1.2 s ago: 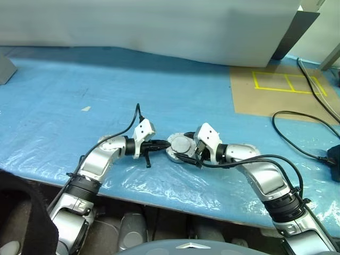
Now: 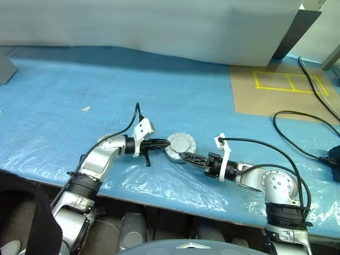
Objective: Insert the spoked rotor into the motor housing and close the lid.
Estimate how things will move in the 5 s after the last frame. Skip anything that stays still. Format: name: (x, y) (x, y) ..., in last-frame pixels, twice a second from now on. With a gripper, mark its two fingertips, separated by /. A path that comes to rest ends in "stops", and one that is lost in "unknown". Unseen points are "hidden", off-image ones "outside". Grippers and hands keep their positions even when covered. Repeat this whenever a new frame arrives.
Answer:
silver motor housing with lid: (181, 148) (179, 145) (177, 142) (174, 127) (170, 113) (169, 109) (171, 109) (173, 107) (153, 105) (129, 103) (111, 104)
left gripper: (169, 142)/(170, 143) (168, 141)/(168, 143) (166, 141)/(167, 143) (161, 131)/(160, 134) (156, 120)/(154, 126) (168, 106)/(165, 114) (181, 103)/(177, 112) (182, 101)/(177, 110) (161, 99)/(157, 108) (135, 97)/(133, 107) (112, 97)/(111, 108)
right gripper: (181, 158)/(179, 154) (182, 155)/(180, 151) (183, 152)/(182, 148) (181, 140)/(179, 135) (179, 128)/(175, 121) (178, 123)/(175, 117) (180, 123)/(177, 117) (181, 122)/(178, 114) (179, 120)/(176, 113) (177, 118)/(174, 112) (175, 118)/(172, 113)

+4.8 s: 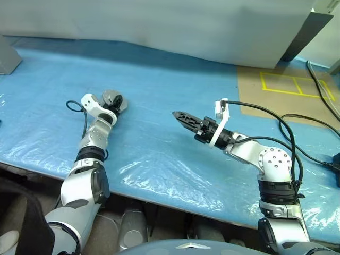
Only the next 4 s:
silver motor housing with lid: (114, 102) (106, 106) (112, 104) (104, 107) stops
left gripper: (120, 96)/(118, 106) (100, 98)/(101, 110) (80, 88)/(81, 100) (166, 104)/(181, 112) (172, 105)/(186, 116) (168, 104)/(183, 114) (164, 103)/(180, 112) (163, 101)/(179, 109) (163, 100)/(180, 108)
right gripper: (175, 117)/(172, 112) (175, 119)/(172, 114) (176, 118)/(173, 114) (189, 116)/(205, 113) (195, 116)/(215, 114) (197, 113)/(217, 112) (199, 110)/(219, 109) (197, 107)/(217, 106) (194, 104)/(214, 103)

